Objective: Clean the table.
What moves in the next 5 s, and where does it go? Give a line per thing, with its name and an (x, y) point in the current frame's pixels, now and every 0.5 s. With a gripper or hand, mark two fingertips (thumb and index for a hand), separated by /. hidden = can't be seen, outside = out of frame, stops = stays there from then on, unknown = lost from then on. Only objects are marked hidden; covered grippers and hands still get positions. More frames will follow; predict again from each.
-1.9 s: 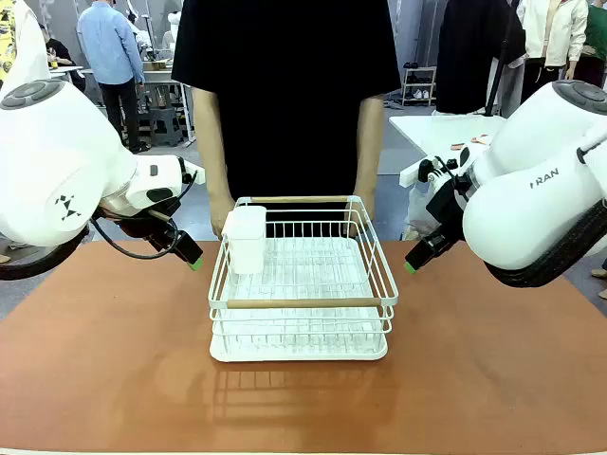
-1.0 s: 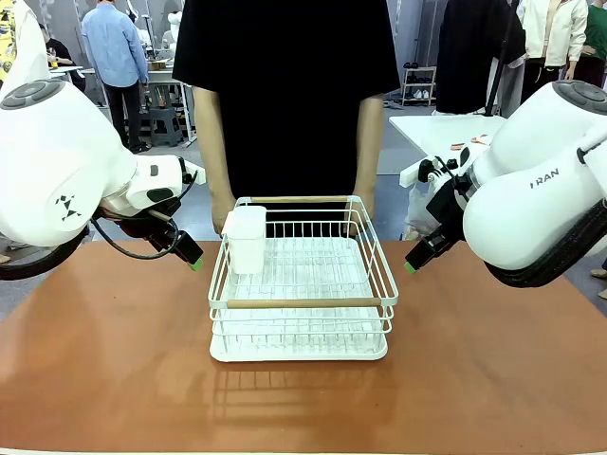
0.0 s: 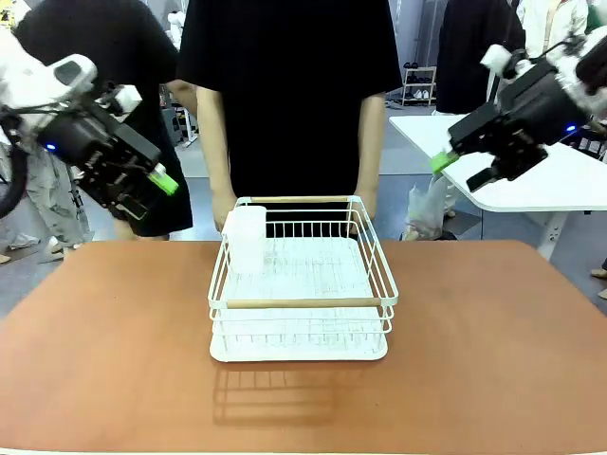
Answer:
pink lint roller: hidden (476, 144) (476, 144) (476, 144) (476, 144) (476, 144) (476, 144) (476, 144) (480, 139) (465, 140) (402, 139)
hand on the left: (231, 227)/(223, 236) (231, 227)/(223, 236) (231, 227)/(223, 236) (231, 227)/(223, 236) (233, 227)/(224, 237) (234, 227)/(226, 237) (274, 229)/(266, 239) (342, 220)/(335, 230) (383, 214)/(376, 225) (419, 162)/(422, 167) (387, 138)/(395, 140)
hand on the right: (356, 224)/(353, 234) (356, 224)/(353, 234) (356, 224)/(353, 234) (356, 224)/(353, 234) (353, 220)/(352, 230) (351, 216)/(351, 227) (378, 185)/(385, 196) (429, 159)/(437, 167) (463, 137)/(470, 142) (461, 120)/(467, 124) (411, 111)/(419, 118)
robot's left gripper: (176, 196)/(149, 218) (83, 164)/(81, 212) outside/(11, 208) outside stops
robot's right gripper: (468, 188)/(435, 168) (555, 190)/(542, 140) outside outside stops

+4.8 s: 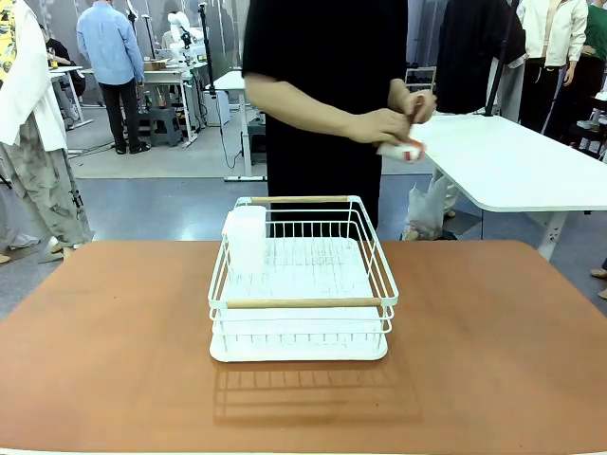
pink lint roller: (404, 140) (400, 137) (396, 134) (439, 133) (503, 153) (498, 159) (489, 160) (479, 161) (484, 166) (490, 167) (493, 168)
hand on the left: (400, 136)/(410, 136) (367, 141)/(374, 147) (333, 146)/(338, 158) (285, 173)/(284, 187) (252, 209)/(244, 219) (255, 207)/(247, 217) (246, 212)/(237, 221) (235, 218)/(225, 226) stops
hand on the right: (414, 108)/(423, 114) (406, 116)/(414, 125) (399, 123)/(405, 137) (444, 127)/(453, 141) (514, 141)/(529, 152) (507, 147)/(523, 157) (500, 147)/(517, 157) (492, 149)/(510, 158) (496, 155)/(515, 164) (502, 155)/(523, 165) (504, 156)/(524, 166)
robot's right gripper: outside outside outside outside outside outside outside (579, 183)/(561, 125) (563, 174)/(545, 118) (550, 175)/(534, 121) (543, 175)/(528, 121)

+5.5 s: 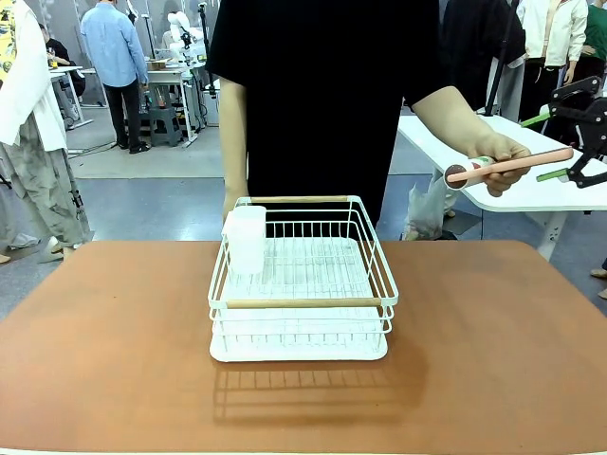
white wire dish rack: (303, 282) (303, 282) (303, 282) (303, 282) (303, 282) (303, 282) (303, 282) (302, 277) (300, 242) (298, 183) (301, 162)
pink lint roller: (495, 169) (496, 168) (499, 166) (505, 162) (508, 162) (510, 162) (510, 162) (510, 162) (510, 162) (510, 165) (507, 178)
hand on the left: (239, 218)/(229, 227) (239, 218)/(229, 227) (239, 218)/(228, 228) (238, 220)/(227, 229) (235, 224)/(225, 233) (231, 225)/(223, 235) (225, 229)/(219, 242) (228, 232)/(218, 253) (233, 203)/(224, 224) (238, 167)/(230, 184) (245, 150)/(235, 165)
hand on the right: (506, 157)/(526, 167) (507, 157)/(526, 167) (514, 152)/(528, 168) (520, 145)/(522, 174) (441, 189)/(444, 208) (381, 224)/(384, 235) (381, 232)/(388, 239) (358, 235)/(373, 246) (339, 209)/(363, 219) (339, 169)/(360, 180) (343, 152)/(364, 163)
robot's right gripper: (526, 166)/(520, 143) (525, 158)/(525, 156) (528, 163)/(525, 151) (541, 155)/(538, 143) stops

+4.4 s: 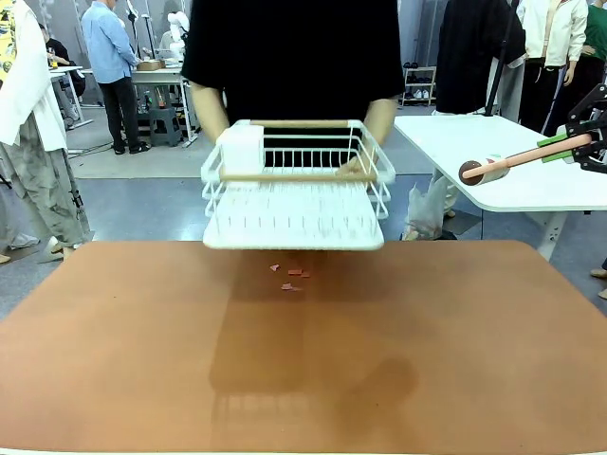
white wire dish rack: (297, 187) (300, 166) (304, 145) (298, 139) (287, 133) (284, 132) (284, 132) (290, 130) (294, 129) (288, 130) (287, 127)
pink lint roller: (510, 162) (507, 175) (504, 189) (495, 203) (479, 211) (449, 225) (415, 241) (412, 248) (410, 253) (408, 254) (392, 255)
hand on the left: (237, 171)/(229, 188) (244, 154)/(234, 169) (250, 137)/(239, 151) (246, 132)/(235, 145) (235, 125)/(224, 139) (237, 123)/(225, 137) (241, 121)/(230, 136) (247, 119)/(236, 133) (251, 118)/(240, 132) (245, 119)/(234, 133) (243, 118)/(231, 132)
hand on the right: (338, 173)/(359, 184) (342, 156)/(363, 166) (346, 139)/(366, 149) (337, 133)/(358, 144) (320, 126)/(342, 139) (318, 124)/(339, 137) (321, 123)/(340, 136) (328, 124)/(346, 136) (333, 124)/(350, 136) (327, 123)/(345, 135) (322, 123)/(341, 134)
robot's right gripper: (542, 158)/(539, 146) (542, 158)/(539, 146) (537, 172)/(532, 160) (517, 184)/(508, 177) (498, 195)/(490, 190) (498, 196)/(489, 190) (439, 225)/(432, 220) (426, 231)/(420, 226) (430, 239)/(424, 235) (430, 240)/(424, 235) (417, 241)/(411, 237)

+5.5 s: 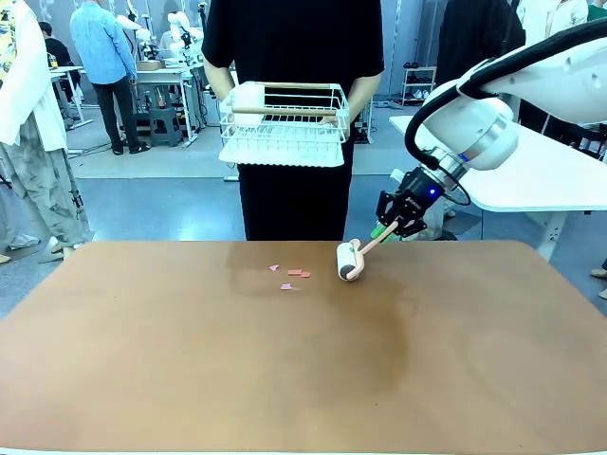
pink lint roller: (358, 255) (349, 255) (340, 254) (339, 254) (337, 254) (299, 256) (269, 256) (273, 254) (315, 256) (357, 259) (354, 262)
red paper scrap: (295, 272) (295, 272) (295, 272) (295, 272) (295, 272) hidden (261, 247) (261, 244) (302, 246) (344, 248) hidden
small red paper scrap: (305, 275) (305, 275) (305, 275) (305, 275) (305, 275) hidden (252, 258) (254, 259) (296, 261) (337, 264) hidden
robot's right gripper: (380, 243)/(374, 239) (361, 245)/(355, 241) (361, 245)/(355, 241) (361, 245)/(355, 241) (358, 241)/(352, 237) (320, 247)/(314, 242) (289, 250)/(283, 246) (291, 241)/(284, 237) (368, 222)/(362, 216) (401, 244)/(395, 238) (390, 256)/(383, 251)

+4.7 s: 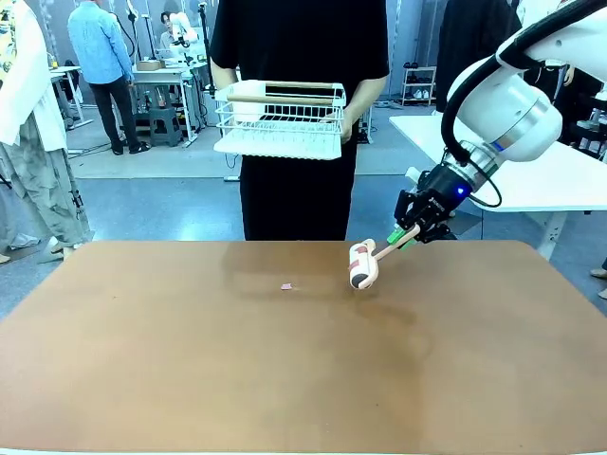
pink lint roller: (374, 260) (341, 264) (309, 268) (283, 270) (268, 266) (268, 251) (306, 225) (377, 214) (480, 213) (490, 215) (490, 215)
pink paper scrap: (286, 286) hidden hidden hidden hidden (257, 257) (294, 231) (363, 223) (465, 223) (473, 226) (473, 226)
robot's right gripper: (398, 249)/(391, 243) (381, 263)/(374, 258) (340, 264)/(334, 259) (306, 269)/(300, 264) (287, 273)/(279, 269) (287, 253)/(280, 250) (321, 221)/(314, 217) (401, 211)/(393, 209) (509, 209)/(499, 207) (522, 211)/(511, 209) (522, 211)/(511, 209)

